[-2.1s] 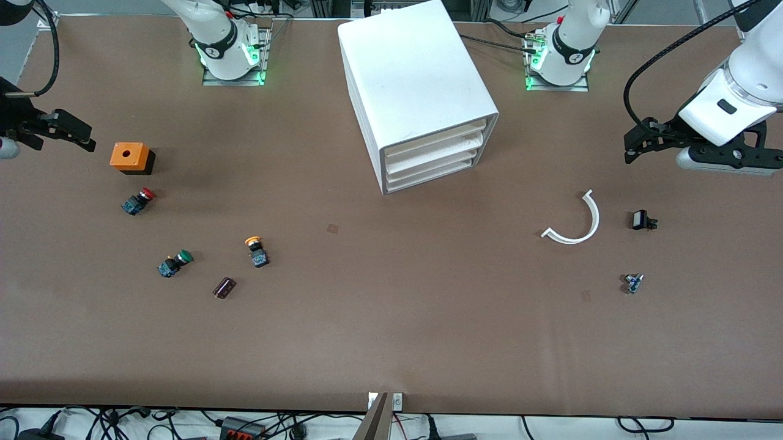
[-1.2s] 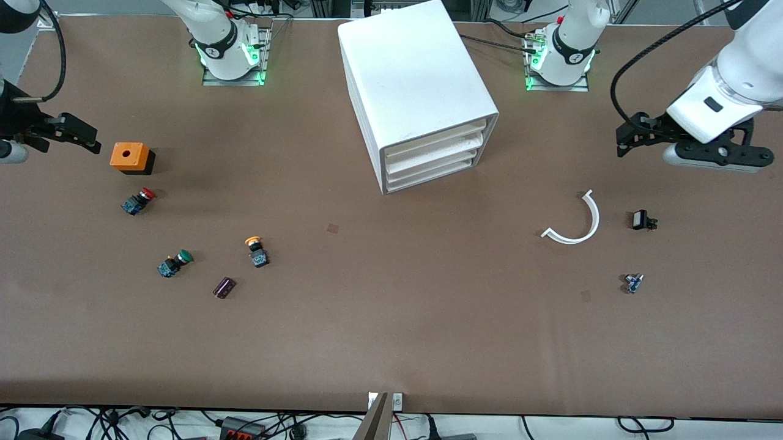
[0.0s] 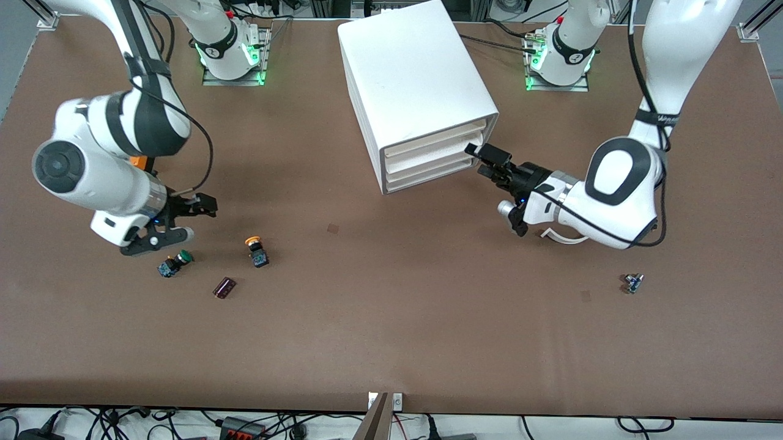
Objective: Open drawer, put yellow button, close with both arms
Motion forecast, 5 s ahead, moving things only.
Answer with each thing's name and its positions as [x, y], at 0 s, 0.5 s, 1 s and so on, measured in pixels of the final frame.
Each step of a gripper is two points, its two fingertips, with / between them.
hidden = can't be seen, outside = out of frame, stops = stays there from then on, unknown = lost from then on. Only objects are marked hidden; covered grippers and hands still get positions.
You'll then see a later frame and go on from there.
white drawer: [432, 136] [432, 136] [432, 136] [432, 136] [432, 136] [433, 140] [436, 152] [440, 160] stops
robot's left gripper: [467, 148]/[478, 167] [456, 143]/[458, 159] [451, 136]/[452, 150] [442, 130]/[443, 140] [441, 133]/[441, 136] [441, 146]/[441, 150] [449, 173]/[449, 176] [453, 182]/[454, 192] [475, 189]/[489, 202] [529, 210]/[560, 222] [579, 222]/[624, 232]
robot's right gripper: [173, 223]/[210, 213] [210, 250]/[244, 237] [231, 264]/[262, 251] [237, 264]/[267, 251] [240, 263]/[269, 251] [249, 261]/[269, 252] [253, 267]/[267, 261] [254, 267]/[269, 260] [299, 236]/[317, 229] [367, 207]/[385, 200] [410, 192]/[428, 185]

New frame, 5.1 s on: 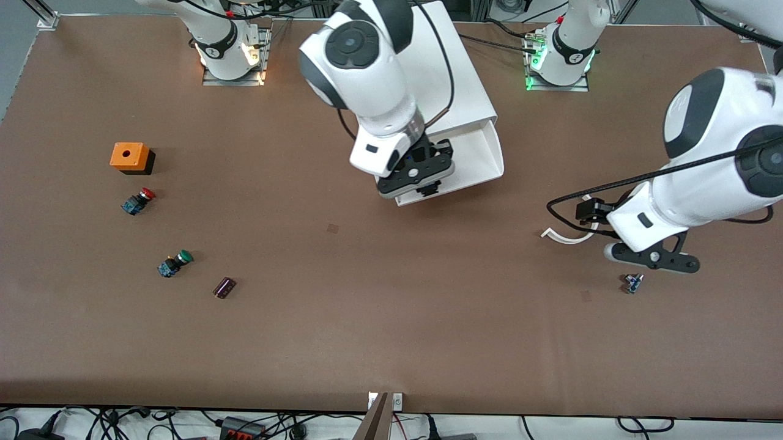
white drawer: [442, 163] [442, 163] [442, 163] [442, 163] [442, 163] [442, 163] [442, 163] [442, 163] [442, 163] [439, 155] [433, 140]
robot's left gripper: [583, 220]/[629, 228] [594, 213]/[642, 219] [600, 215]/[647, 219] [599, 215]/[646, 219] [597, 214]/[644, 219] [591, 214]/[638, 219] [555, 231]/[598, 232] [487, 239]/[527, 236] [438, 219]/[475, 214] [426, 195]/[461, 190] [414, 164]/[448, 157]
robot's right gripper: [419, 188]/[437, 182] [431, 181]/[447, 175] [429, 173]/[445, 167] [430, 175]/[446, 169] [424, 178]/[451, 168] [423, 177]/[462, 167] [358, 203]/[402, 200] [251, 244]/[296, 246] [182, 258]/[228, 260] [116, 246]/[161, 253] [52, 215]/[98, 222]

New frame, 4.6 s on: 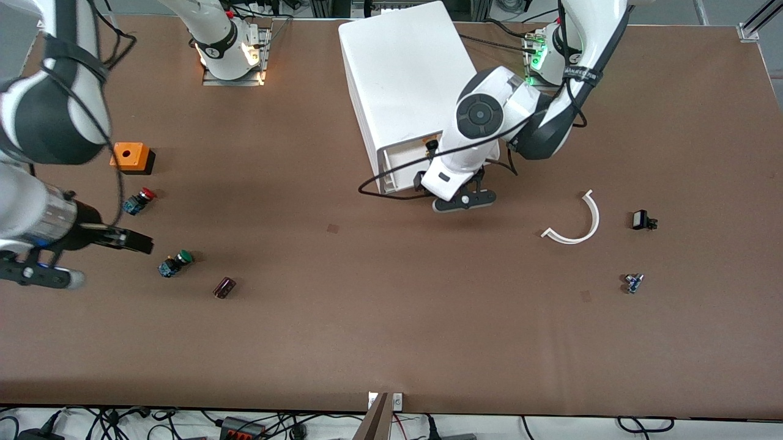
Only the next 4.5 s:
robot's left gripper: [425, 188]/[460, 183] [413, 162]/[447, 155] [413, 161]/[447, 153] [442, 182]/[479, 175] [538, 209]/[579, 210] [613, 193]/[660, 205] [635, 173]/[686, 183] [636, 166]/[687, 176] stops
robot's right gripper: [103, 239]/[147, 248] [41, 211]/[89, 217] [32, 193]/[80, 196] [43, 172]/[90, 175] [52, 161]/[98, 163] [49, 157]/[96, 159] stops

